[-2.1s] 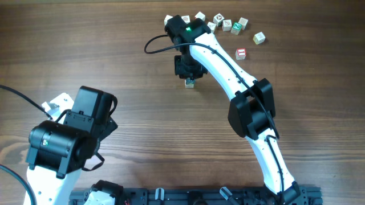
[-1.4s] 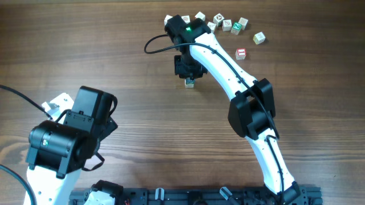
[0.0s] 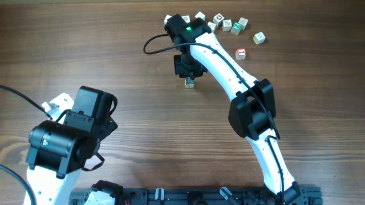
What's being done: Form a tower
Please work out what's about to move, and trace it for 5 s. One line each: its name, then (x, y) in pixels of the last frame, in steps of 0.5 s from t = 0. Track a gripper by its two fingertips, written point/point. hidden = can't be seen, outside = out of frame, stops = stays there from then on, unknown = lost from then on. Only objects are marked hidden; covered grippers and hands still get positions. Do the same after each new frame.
robot's right gripper: (186, 76)/(193, 76) (186, 76)/(194, 76) (176, 76)/(202, 74) (193, 51)/(227, 53) (179, 57)/(209, 59) (186, 81)/(220, 84) (177, 86)/(204, 95) (176, 89)/(202, 86) (174, 88)/(199, 86) (174, 85)/(200, 84) (176, 83)/(195, 82)

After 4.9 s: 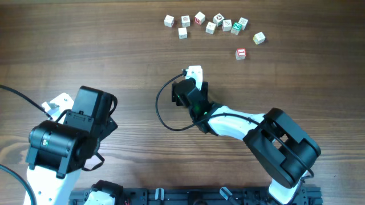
robot's right gripper: (176, 83)/(195, 82) (177, 83)/(194, 82) (177, 82)/(196, 81) (182, 81)/(200, 80) (184, 81)/(202, 81) (185, 81)/(204, 81) (185, 81)/(204, 81) (185, 81)/(204, 81) (186, 81)/(204, 81) (183, 84)/(202, 83) (182, 84)/(202, 83)

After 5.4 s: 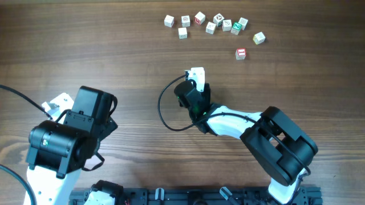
robot's right gripper: (184, 84)/(199, 83) (187, 84)/(196, 83) (185, 84)/(197, 83) (186, 84)/(195, 83) (186, 84)/(194, 83) (186, 85)/(194, 84) (186, 85)/(193, 84) (186, 85)/(193, 84) (186, 85)/(193, 85) (180, 87)/(199, 86) (173, 83)/(200, 79)

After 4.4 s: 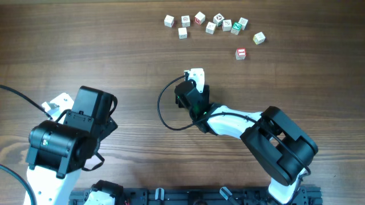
robot's right gripper: (180, 86)/(198, 86) (171, 79)/(198, 76) (186, 43)/(217, 43) (177, 72)/(201, 71) (181, 77)/(196, 75) (186, 80)/(192, 79) stops

